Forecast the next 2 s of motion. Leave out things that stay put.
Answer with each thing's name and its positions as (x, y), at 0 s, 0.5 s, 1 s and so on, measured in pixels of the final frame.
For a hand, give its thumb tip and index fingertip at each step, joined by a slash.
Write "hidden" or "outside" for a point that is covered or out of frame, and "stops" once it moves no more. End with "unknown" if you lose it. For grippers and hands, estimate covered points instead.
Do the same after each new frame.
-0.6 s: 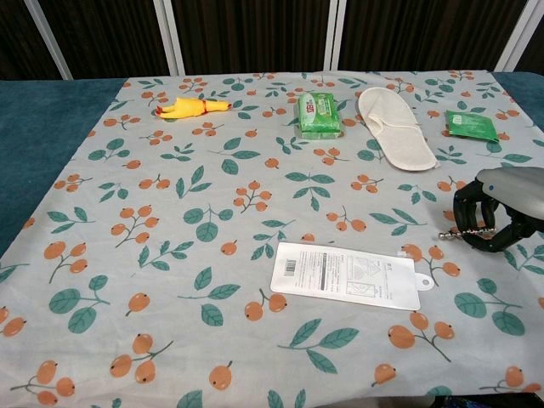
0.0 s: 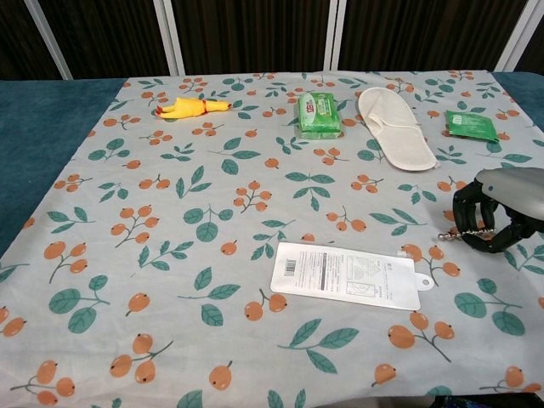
silver beaded hair clip: (466, 233) (468, 235) (468, 227) (467, 196) (460, 140)
robot hand: (477, 243)/(468, 235) (479, 245)/(470, 237) (479, 237)/(470, 229) (479, 206)/(470, 198) (472, 150)/(462, 142)

